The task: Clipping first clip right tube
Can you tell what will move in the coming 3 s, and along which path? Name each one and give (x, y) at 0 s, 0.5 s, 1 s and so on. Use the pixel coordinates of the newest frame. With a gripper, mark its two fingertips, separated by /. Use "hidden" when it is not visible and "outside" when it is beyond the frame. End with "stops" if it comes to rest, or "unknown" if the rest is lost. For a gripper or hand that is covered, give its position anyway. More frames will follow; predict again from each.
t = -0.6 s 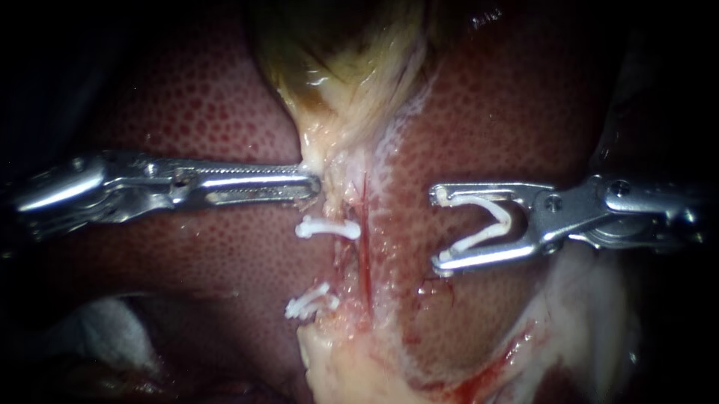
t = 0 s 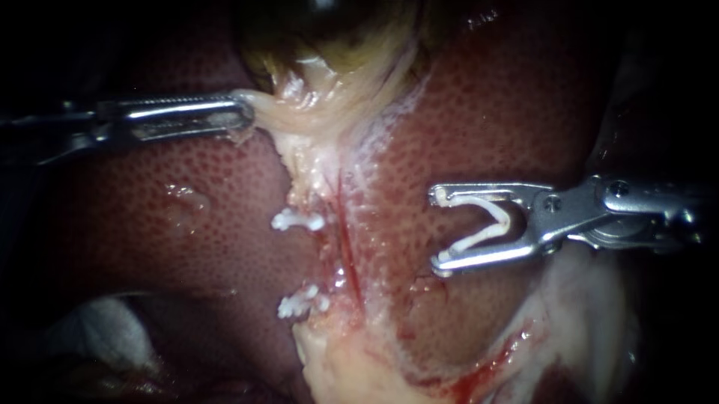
white surgical clip: (474, 226) (433, 246) (393, 267) (361, 288) (351, 295) (352, 288) (352, 288)
right gripper: (431, 194)/(434, 266) (397, 217)/(396, 281) (362, 240)/(358, 297) (333, 263)/(328, 316) (324, 280)/(319, 318) (327, 285)/(322, 300) (326, 286)/(322, 302)

